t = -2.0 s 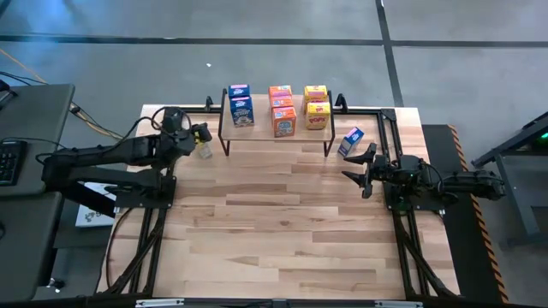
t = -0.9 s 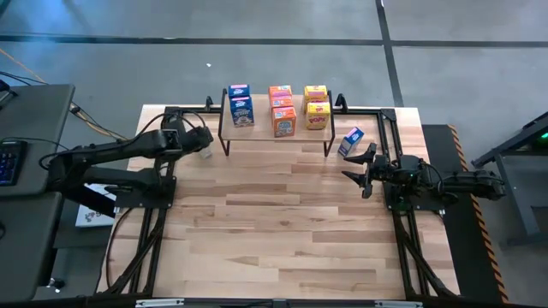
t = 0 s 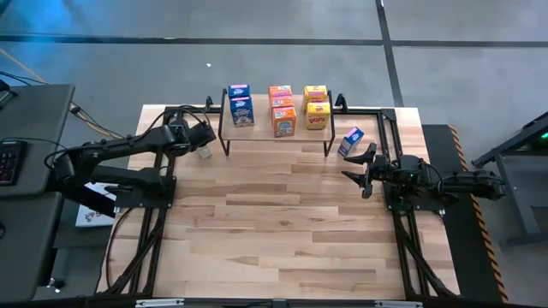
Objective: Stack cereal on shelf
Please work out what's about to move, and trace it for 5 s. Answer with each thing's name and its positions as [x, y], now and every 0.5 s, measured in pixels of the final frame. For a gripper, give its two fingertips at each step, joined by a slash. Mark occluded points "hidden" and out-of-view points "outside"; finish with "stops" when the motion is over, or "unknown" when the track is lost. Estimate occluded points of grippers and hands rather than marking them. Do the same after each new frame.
yellow cereal box: [200, 145] [200, 145] [208, 153] [217, 162] [244, 161] [258, 170] [266, 178] [273, 185] stops
robot's left gripper: [189, 141]/[201, 136] [191, 141]/[200, 138] [192, 145]/[200, 143] [203, 157]/[210, 159] [236, 155]/[241, 161] [257, 161]/[260, 169] [269, 172]/[271, 180] [274, 178]/[274, 187] [273, 176]/[274, 188] [270, 172]/[272, 188] [257, 155]/[260, 173]

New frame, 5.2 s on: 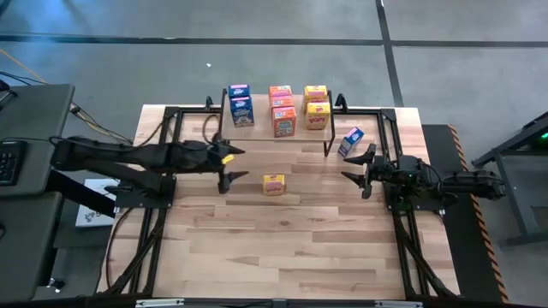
robot's left gripper: [246, 153]/[249, 171] [227, 151]/[230, 169] [226, 150]/[229, 168] stops
robot's right gripper: [341, 172]/[343, 160] [341, 172]/[342, 161] [341, 172]/[342, 161] [341, 171]/[343, 160] [341, 175]/[342, 163] [341, 171]/[343, 158] [350, 161]/[351, 145] [331, 155]/[334, 139] [310, 172]/[311, 156] [295, 182]/[297, 166] [285, 186]/[286, 170]

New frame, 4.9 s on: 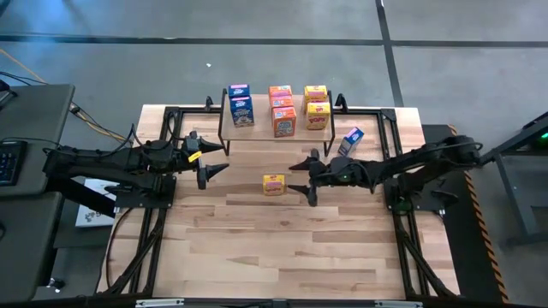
yellow cereal box: [274, 185] [274, 185] [274, 185] [274, 185] [274, 185] [274, 185] [274, 185] [275, 184] [285, 173] [297, 160] [308, 142]
robot's right gripper: [287, 185]/[288, 169] [280, 186]/[282, 171] [273, 187]/[275, 171] [272, 187]/[273, 172] [275, 189]/[276, 173] [276, 188]/[277, 175] [276, 186]/[277, 177] [276, 185]/[277, 177] [281, 181]/[282, 172] [296, 170]/[297, 161] [313, 143]/[315, 134]

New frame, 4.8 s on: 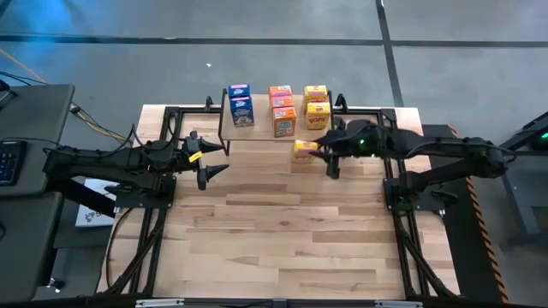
yellow cereal box: [305, 151] [313, 140] [318, 133] [319, 129] [318, 128] [317, 126] stops
robot's right gripper: [308, 154]/[310, 145] [319, 137]/[321, 128] [322, 131]/[323, 123] [321, 130]/[322, 121] [320, 126]/[321, 117] [320, 126]/[322, 117] [320, 125]/[322, 116] [320, 125]/[323, 113] [324, 122]/[327, 109] [337, 127]/[341, 114] [353, 143]/[357, 132]

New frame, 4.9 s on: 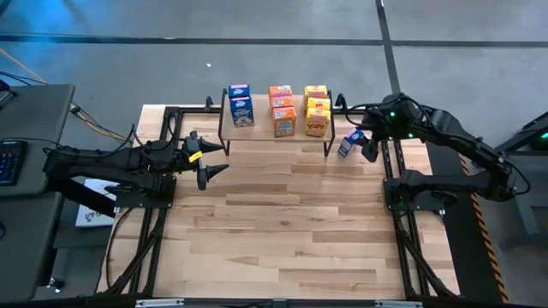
robot's right gripper: [350, 140]/[354, 129] [361, 140]/[368, 131] [362, 131]/[374, 130] [363, 125]/[374, 129] [356, 124]/[366, 129] [356, 121]/[368, 126] [359, 120]/[370, 126] [351, 127]/[362, 133] [351, 128]/[362, 135] [347, 125]/[357, 132] [342, 121]/[352, 127]

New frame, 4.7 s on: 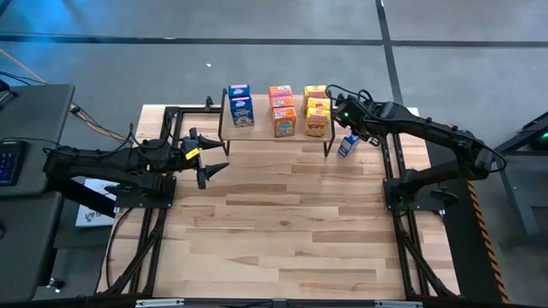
robot's right gripper: [344, 123]/[354, 130] [341, 122]/[352, 127] [342, 125]/[353, 132] [345, 129]/[359, 139] [346, 134]/[361, 144] [345, 132]/[359, 141] [348, 131]/[361, 142] [351, 125]/[361, 139] [354, 125]/[362, 141] [352, 127]/[360, 142] [351, 130]/[360, 144]

